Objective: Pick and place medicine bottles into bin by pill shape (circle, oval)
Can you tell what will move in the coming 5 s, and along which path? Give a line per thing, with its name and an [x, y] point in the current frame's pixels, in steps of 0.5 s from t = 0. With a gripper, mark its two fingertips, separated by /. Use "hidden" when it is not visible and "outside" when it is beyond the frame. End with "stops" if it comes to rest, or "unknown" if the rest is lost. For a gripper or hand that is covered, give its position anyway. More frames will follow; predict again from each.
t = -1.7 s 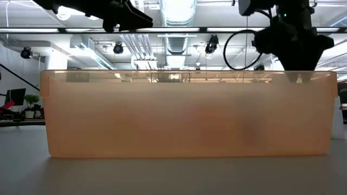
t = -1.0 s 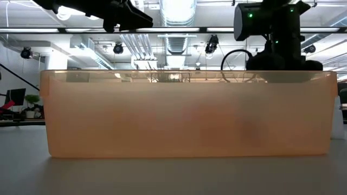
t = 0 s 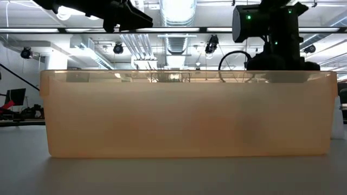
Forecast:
small clear bottle: hidden [247, 74] [224, 75] hidden hidden hidden hidden hidden hidden hidden hidden
robot's left gripper: [151, 20]/[152, 24] [145, 18]/[146, 21] stops
robot's right gripper: [279, 109]/[284, 109] [248, 72]/[253, 73] [220, 68]/[224, 70] [205, 81]/[207, 81] [202, 101]/[204, 100] [202, 112]/[204, 111] [200, 112]/[204, 110] [199, 94]/[204, 94] [212, 80]/[217, 81] [244, 76]/[255, 78] [257, 87]/[272, 87]

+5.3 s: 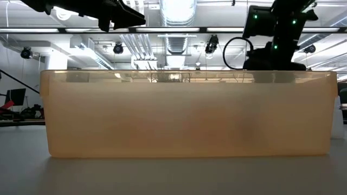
amber pill bottle: hidden hidden hidden hidden hidden hidden [244, 76] [226, 38] [192, 29] [168, 43] [156, 73]
robot's right gripper: [255, 97]/[270, 96] [254, 103]/[268, 101] [254, 110]/[267, 109] [257, 111]/[266, 110] [257, 110]/[266, 109] [251, 97]/[259, 96] [239, 68]/[246, 70] [223, 31]/[227, 37] [187, 17]/[188, 29] [158, 26]/[158, 38] [151, 57]/[152, 66]

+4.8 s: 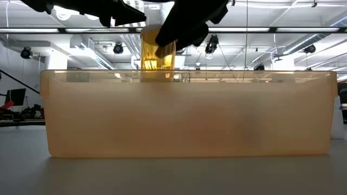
amber pill bottle: [158, 61] [152, 90] [155, 111] [152, 120] stops
robot's left gripper: [144, 15]/[145, 18] [144, 14]/[146, 15] [144, 14]/[146, 15] [144, 14]/[146, 16] [144, 14]/[146, 15] [144, 14]/[146, 15] [144, 13]/[146, 15] [144, 11]/[146, 12] outside outside [209, 2]/outside
robot's right gripper: [153, 43]/[154, 54] [145, 72]/[147, 79] [150, 86]/[151, 91] [150, 86]/[152, 92] [159, 59]/[158, 70] [203, 27]/[197, 43] [242, 15]/[236, 32] [280, 41]/[276, 55] [267, 32]/[261, 44] [262, 7]/[255, 19] outside/[265, 0]

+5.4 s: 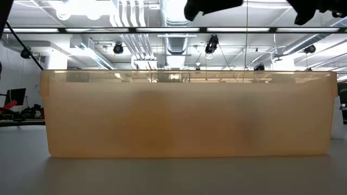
robot's left gripper: outside [279, 3]/outside [301, 28]/[319, 19] [313, 56]/[334, 48] [313, 65]/[333, 59] [318, 82]/[339, 77] [317, 88]/[338, 83] [315, 91]/[337, 87] [317, 92]/[332, 89] [313, 92]/[326, 90] [309, 89]/[321, 87]

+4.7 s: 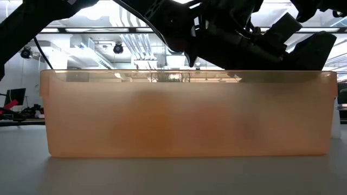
white pill bottle: [330, 115] hidden [298, 64] [274, 25] hidden hidden hidden hidden [213, 56] hidden hidden
robot's left gripper: [314, 92]/[326, 90] [306, 79]/[317, 76] [289, 48]/[298, 44] [267, 12]/[274, 7] outside outside outside outside [210, 46]/[215, 44] [189, 82]/[195, 82] [179, 92]/[185, 91]
robot's right gripper: outside outside outside/[280, 5] [289, 1]/[283, 13] stops

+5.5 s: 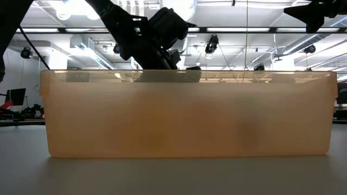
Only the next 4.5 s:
robot's left gripper: [177, 98]/[183, 97] [177, 104]/[183, 103] [174, 104]/[182, 103] [174, 104]/[182, 103] [174, 104]/[182, 104] [175, 105]/[183, 104] [175, 105]/[183, 105] [174, 106]/[186, 105] [174, 98]/[188, 97] [179, 49]/[191, 46]

